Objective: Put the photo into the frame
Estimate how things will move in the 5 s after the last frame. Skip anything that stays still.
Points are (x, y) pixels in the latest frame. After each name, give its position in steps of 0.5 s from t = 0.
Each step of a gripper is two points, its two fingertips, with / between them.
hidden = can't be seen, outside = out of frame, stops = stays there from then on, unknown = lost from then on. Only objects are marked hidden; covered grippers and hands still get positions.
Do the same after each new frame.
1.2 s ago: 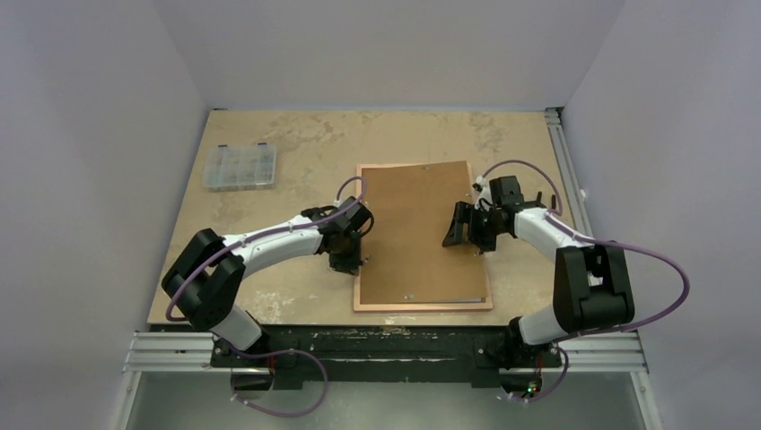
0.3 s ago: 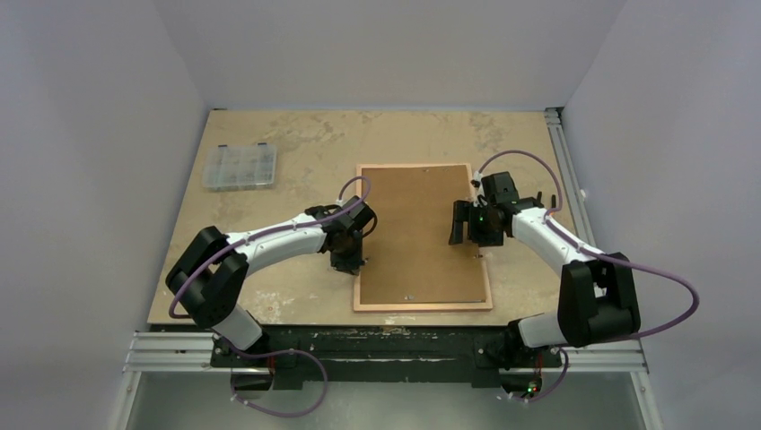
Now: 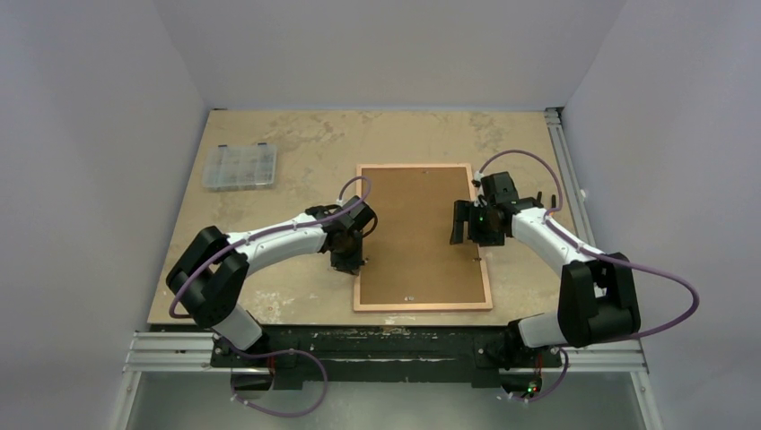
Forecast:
wooden picture frame: (422, 236) (416, 235) (409, 235) (403, 234) (396, 233) (396, 233) (396, 233) (394, 231) (391, 229) (389, 228) (385, 227)
brown backing board: (421, 235) (415, 235) (409, 234) (402, 233) (396, 233) (396, 233) (396, 233) (394, 231) (391, 229) (389, 228) (385, 227)
robot's left gripper: (353, 274)/(356, 274) (351, 274)/(357, 274) (345, 275)/(361, 273) (338, 274)/(356, 269) (320, 275)/(337, 271) (323, 274)/(336, 272) stops
robot's right gripper: (452, 241)/(478, 243) (450, 236)/(477, 239) (469, 240)/(491, 251) (442, 243)/(464, 249) (444, 251)/(467, 255) (452, 262)/(466, 264) (455, 261)/(465, 262) (455, 257)/(460, 258) (452, 250)/(457, 250) (449, 241)/(453, 242) (445, 229)/(447, 230)

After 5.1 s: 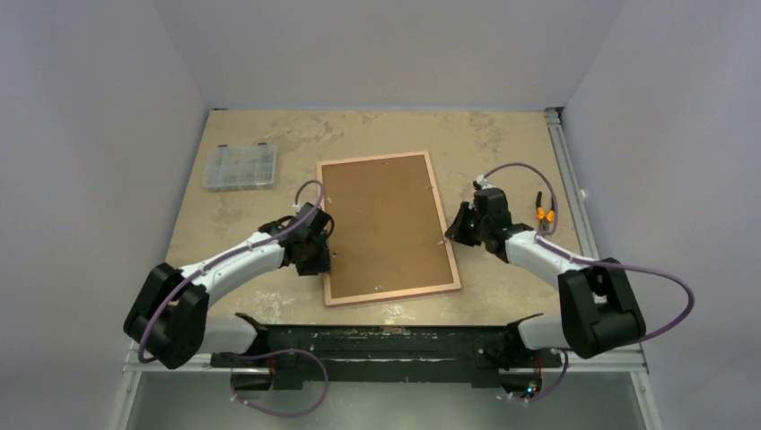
robot's left gripper: (318, 272)/(329, 271) (326, 252)/(345, 251) (381, 246)/(400, 251) (410, 246)/(428, 254) (424, 255)/(439, 267) (422, 253)/(434, 262) (426, 255)/(435, 261) (424, 254)/(433, 258) (419, 250)/(429, 253) (409, 235)/(420, 236) (385, 221)/(405, 219)
robot's right gripper: (446, 233)/(448, 234) (450, 247)/(462, 250) (446, 263)/(450, 264) (441, 277)/(444, 278) (440, 278)/(443, 279) (440, 278)/(443, 279) (440, 278)/(443, 279) (439, 278)/(441, 278) (436, 275)/(438, 275) (436, 274)/(438, 275) (430, 267)/(440, 270)

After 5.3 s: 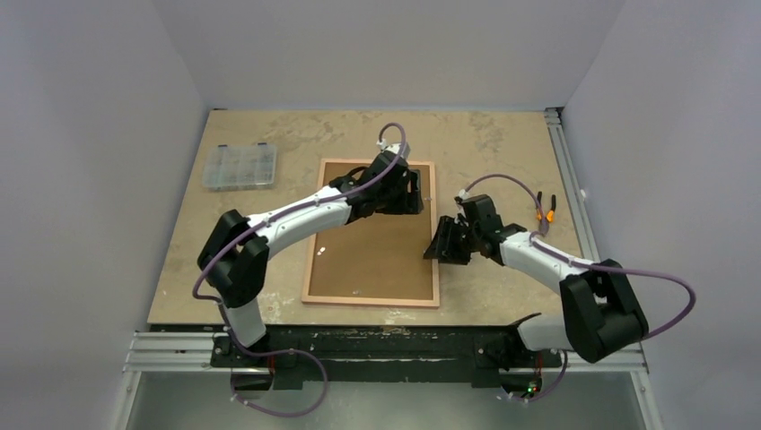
robot's left gripper: (398, 206)/(421, 207) (414, 195)/(435, 201) (410, 201)/(428, 208) (413, 200)/(429, 207) (411, 197)/(429, 202) (410, 197)/(428, 200) (404, 190)/(421, 190) (388, 195)/(411, 195) (315, 223)/(341, 219) (303, 258)/(326, 249) (318, 257)/(340, 249)

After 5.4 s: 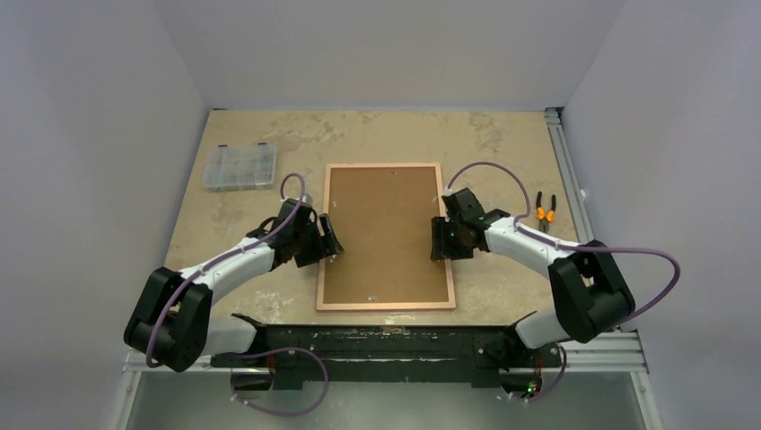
robot's left gripper: (321, 260)/(343, 252) (321, 260)/(342, 252) (320, 261)/(341, 254) (320, 261)/(342, 254) (321, 261)/(341, 254) (320, 261)/(342, 254) (316, 261)/(338, 259) (322, 261)/(325, 261) (319, 264)/(335, 262) (318, 260)/(335, 259) (316, 255)/(340, 252)

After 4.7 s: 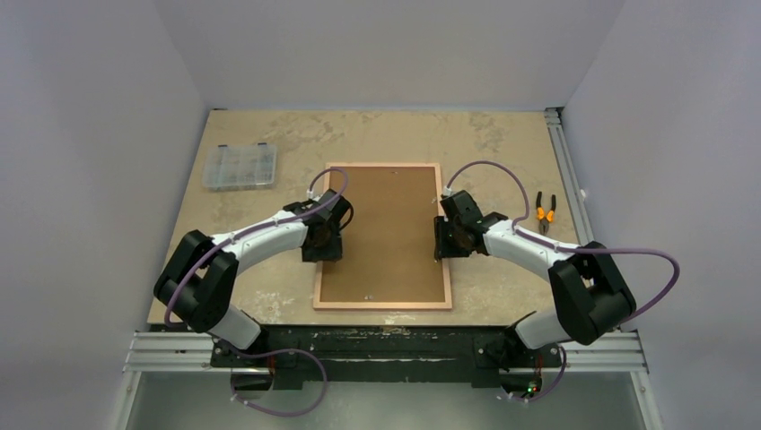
wooden picture frame: (383, 235) (380, 235) (379, 235) (379, 235) (379, 235) (377, 239) (377, 239) (379, 238) (389, 246) (394, 254) (392, 254)
brown backing board: (383, 235) (380, 234) (379, 234) (379, 234) (379, 234) (377, 238) (377, 238) (379, 238) (389, 246) (394, 254) (392, 254)
robot's left gripper: (317, 260)/(335, 259) (315, 252)/(336, 249) (316, 252)/(329, 250) (316, 252)/(327, 251) (316, 253)/(323, 252) (311, 261)/(323, 259) (308, 254)/(335, 247) (318, 246)/(342, 237) (331, 254)/(356, 248) (329, 260)/(357, 254) (324, 232)/(350, 224)
robot's right gripper: (435, 256)/(445, 255) (432, 256)/(442, 256) (432, 256)/(442, 256) (432, 256)/(442, 255) (432, 256)/(442, 255) (429, 256)/(440, 256) (418, 254)/(443, 255) (421, 237)/(443, 240) (432, 254)/(454, 257) stops

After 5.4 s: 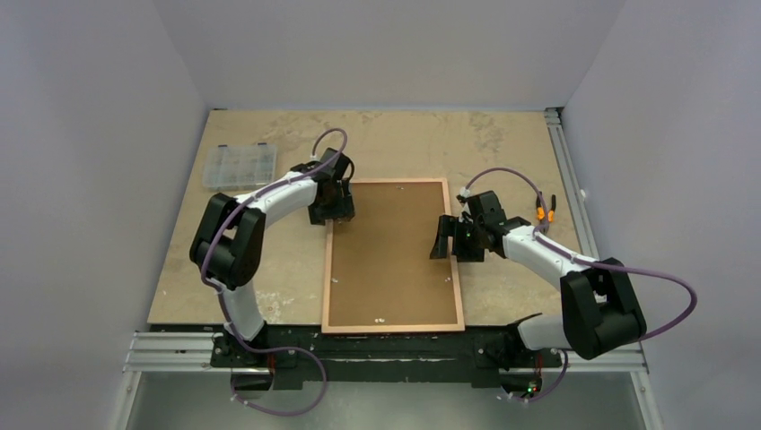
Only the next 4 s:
robot's left gripper: (326, 223)/(348, 219) (330, 223)/(333, 222) (327, 226)/(340, 224) (318, 250)/(344, 244) (316, 262)/(340, 257) (316, 262)/(340, 257) (316, 262)/(340, 257) (316, 266)/(340, 260) (330, 254)/(352, 248)
robot's right gripper: (431, 256)/(454, 259) (431, 256)/(454, 259) (431, 256)/(454, 259) (430, 228)/(457, 232) (435, 221)/(458, 224) (442, 216)/(451, 217) (443, 216)/(450, 217) (429, 219)/(451, 222) (433, 240)/(454, 244)

